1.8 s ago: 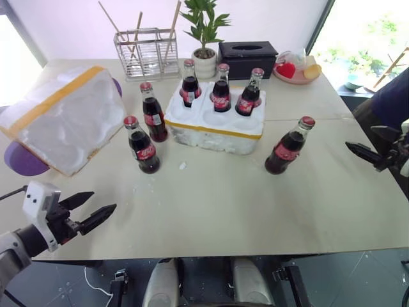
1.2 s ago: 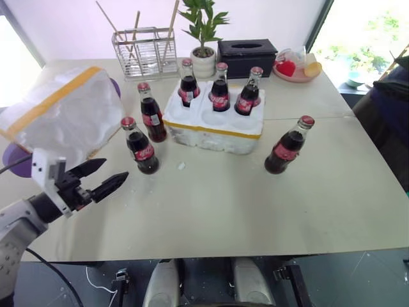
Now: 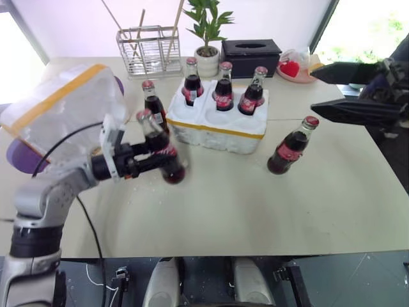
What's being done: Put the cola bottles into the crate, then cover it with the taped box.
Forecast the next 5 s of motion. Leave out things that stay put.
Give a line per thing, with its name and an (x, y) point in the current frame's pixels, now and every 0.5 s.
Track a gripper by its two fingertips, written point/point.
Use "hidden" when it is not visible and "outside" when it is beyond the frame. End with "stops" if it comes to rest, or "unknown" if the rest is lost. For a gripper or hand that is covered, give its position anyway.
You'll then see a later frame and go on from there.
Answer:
glass cola bottle: (164, 149) (204, 96) (219, 104) (221, 109) (223, 108) (224, 107) (222, 106) (230, 106) (227, 106) stops
glass cola bottle: (156, 113) (158, 113) (158, 113) (159, 113) (160, 113) (161, 112) (150, 113) (160, 46) (190, 88) (190, 101) (189, 101)
glass cola bottle: (291, 147) (293, 148) (293, 148) (293, 148) (294, 148) (294, 148) (293, 147) (301, 149) (298, 148) (297, 148) (294, 148)
white foam box with yellow tape: (65, 116) (68, 115) (67, 115) (69, 114) (71, 114) (71, 114) (67, 114) (77, 111) (70, 111) stops
left gripper: (164, 145)/(177, 157) (203, 100)/(220, 113) (215, 103)/(232, 120) (174, 106)/(196, 118) (141, 110)/(164, 118) (152, 110)/(171, 120) (150, 113)/(166, 123) (166, 51)/(184, 58) (190, 95)/(204, 106) (175, 70)/(194, 80) (191, 106)/(204, 125)
right gripper: (309, 74)/(310, 107) (310, 83)/(304, 112) (309, 93)/(299, 118) (309, 99)/(298, 124) (309, 104)/(298, 127) (306, 104)/(295, 128) (305, 107)/(294, 130) (304, 108)/(292, 131) (305, 112)/(292, 132) (330, 112)/(316, 132) (321, 138)/(301, 149)

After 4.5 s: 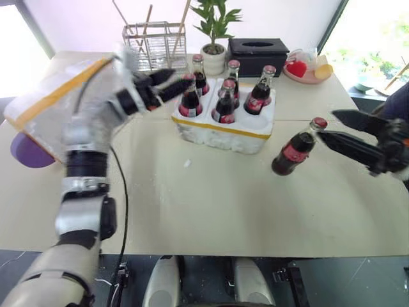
glass cola bottle: (225, 106) (224, 106) (223, 107) (222, 106) (221, 106) (223, 105) (216, 105) (213, 104) (216, 104) (217, 104) (220, 104)
glass cola bottle: (190, 101) (189, 101) (188, 102) (188, 101) (187, 101) (187, 100) (181, 100) (177, 100) (180, 99) (182, 99) (185, 99)
glass cola bottle: (297, 148) (294, 148) (291, 142) (280, 114) (269, 86) (260, 102) (250, 109) (246, 108) (249, 107) (251, 107) (253, 108)
white foam box with yellow tape: (68, 111) (70, 113) (70, 114) (68, 114) (66, 114) (65, 113) (61, 117) (58, 118) (63, 115) (70, 113) (80, 50)
left gripper: (175, 70)/(194, 80) (191, 106)/(204, 125) (200, 127)/(208, 151) (192, 123)/(203, 146) (184, 119)/(197, 141) (176, 114)/(190, 138) (70, 126)/(87, 148) outside (33, 139)/(47, 158) (34, 135)/(46, 153) (47, 82)/(59, 99)
right gripper: (330, 112)/(316, 132) (321, 138)/(301, 149) (307, 147)/(285, 152) (287, 119)/(267, 125) (267, 91)/(250, 99) (259, 102)/(240, 113) (298, 84)/(281, 103) (314, 73)/(305, 98) (312, 80)/(304, 106) (320, 89)/(309, 112) (331, 100)/(318, 121)

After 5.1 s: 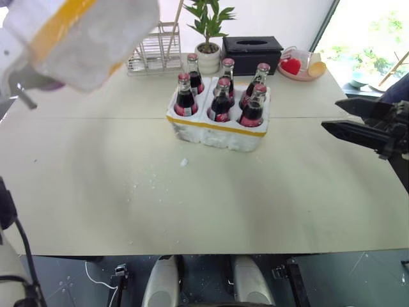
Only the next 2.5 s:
white foam box with yellow tape: (83, 29) (219, 31) (230, 51) (233, 57) (226, 70) (226, 74)
left gripper: (51, 65)/(64, 82) (169, 37)/(174, 52) (174, 42)/(179, 56) (174, 43)/(178, 57) (174, 54)/(177, 68) (175, 59)/(179, 73)
right gripper: (334, 102)/(321, 123) (328, 107)/(314, 127) (331, 111)/(316, 128) (331, 113)/(315, 130) (331, 112)/(315, 128) (331, 110)/(314, 126)

